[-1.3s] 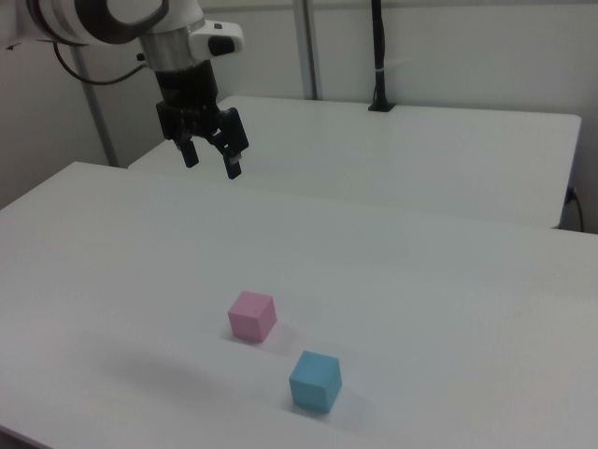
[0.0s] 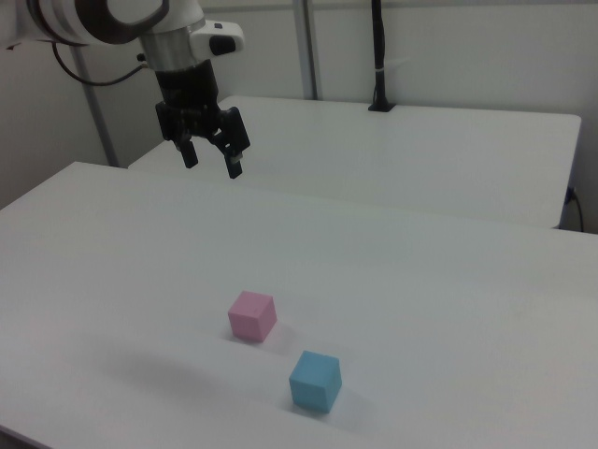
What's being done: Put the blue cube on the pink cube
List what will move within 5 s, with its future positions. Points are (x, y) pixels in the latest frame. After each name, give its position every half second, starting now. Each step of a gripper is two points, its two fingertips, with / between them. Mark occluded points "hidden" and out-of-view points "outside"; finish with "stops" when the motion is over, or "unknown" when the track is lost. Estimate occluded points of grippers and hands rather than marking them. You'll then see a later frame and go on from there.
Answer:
blue cube: (316, 382) (316, 382) (316, 382) (316, 381) (315, 381) (314, 380) (292, 352) (260, 312) (236, 283) (241, 291) (241, 292)
gripper: (236, 176)/(195, 167) (254, 190)/(204, 189) (301, 271)/(251, 265) (332, 345)/(281, 336) (338, 367)/(288, 359) (335, 377)/(296, 370) (313, 351)/(283, 344) (265, 279)/(239, 273) (253, 278)/(227, 273) (255, 288)/(229, 283) (263, 285)/(225, 275)

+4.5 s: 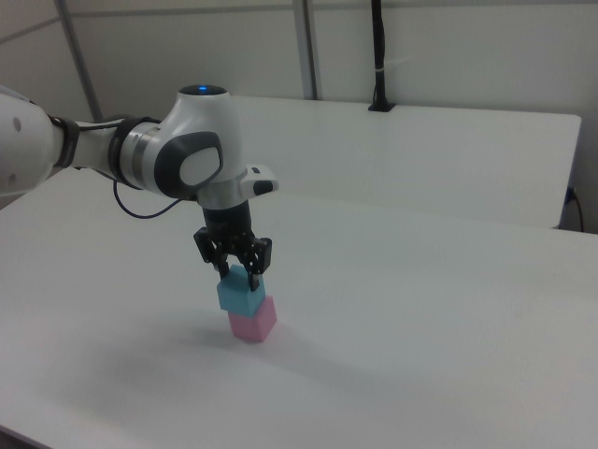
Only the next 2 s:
gripper: (255, 288)/(229, 283) (263, 285)/(225, 275) (245, 226)/(210, 213) (198, 184)/(161, 171) (241, 164)/(204, 151)

